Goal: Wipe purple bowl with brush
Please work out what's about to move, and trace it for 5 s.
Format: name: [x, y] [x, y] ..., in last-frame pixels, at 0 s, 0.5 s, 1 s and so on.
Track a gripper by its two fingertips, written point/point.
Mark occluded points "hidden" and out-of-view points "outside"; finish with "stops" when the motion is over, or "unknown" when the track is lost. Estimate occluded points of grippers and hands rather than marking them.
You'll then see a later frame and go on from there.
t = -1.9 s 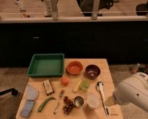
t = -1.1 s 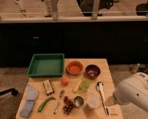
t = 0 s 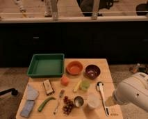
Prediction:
robot's right gripper: [124, 99]/[106, 106] [124, 99]/[106, 106] [124, 99]/[106, 106] [124, 99]/[106, 106] [123, 100]/[106, 107] [126, 101]/[108, 107] [128, 102]/[111, 108] [130, 104]/[113, 110] [129, 107]/[113, 113] [126, 109]/[111, 117] [121, 110]/outside

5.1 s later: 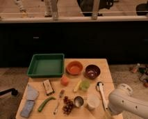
white dish brush with black bristles: [103, 97] [103, 97] [103, 97] [103, 97] [103, 97] [103, 97] [102, 98] [102, 97] [103, 96] [104, 94] [104, 92]
robot's right gripper: [119, 110]/outside [115, 110]/outside [112, 107]/[99, 117] [111, 106]/[98, 115] [112, 106]/[98, 114] [110, 108]/[102, 113] [106, 109]/[105, 110] [107, 110]/[106, 110] [108, 108]/[107, 108] [110, 105]/[109, 105] [110, 103]/[109, 103]

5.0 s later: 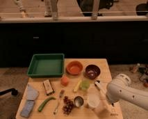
white dish brush with black bristles: [104, 92] [102, 92] [101, 91] [101, 91] [102, 90] [103, 89] [105, 90] [106, 90] [106, 89] [104, 85] [102, 79]
robot's right gripper: [110, 103]/[109, 103] [109, 102]/[108, 102] [107, 101]/[106, 101] [106, 99]/[105, 100] [107, 97]/[106, 97] [107, 93]/[106, 94] [107, 91]/[106, 91] [107, 90]/[106, 91] [107, 89]/[106, 89] [105, 85]/[104, 85] [102, 78]/[101, 79]

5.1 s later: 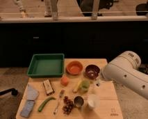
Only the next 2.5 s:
white dish brush with black bristles: [102, 77] [98, 74] [95, 71] [93, 68] [91, 65] [89, 64]
robot's right gripper: [102, 77]/[101, 78] [100, 73]/[99, 74] [94, 71]/[93, 71] [90, 69]/[89, 70] [88, 67]/[87, 67] [88, 63]/[87, 64]

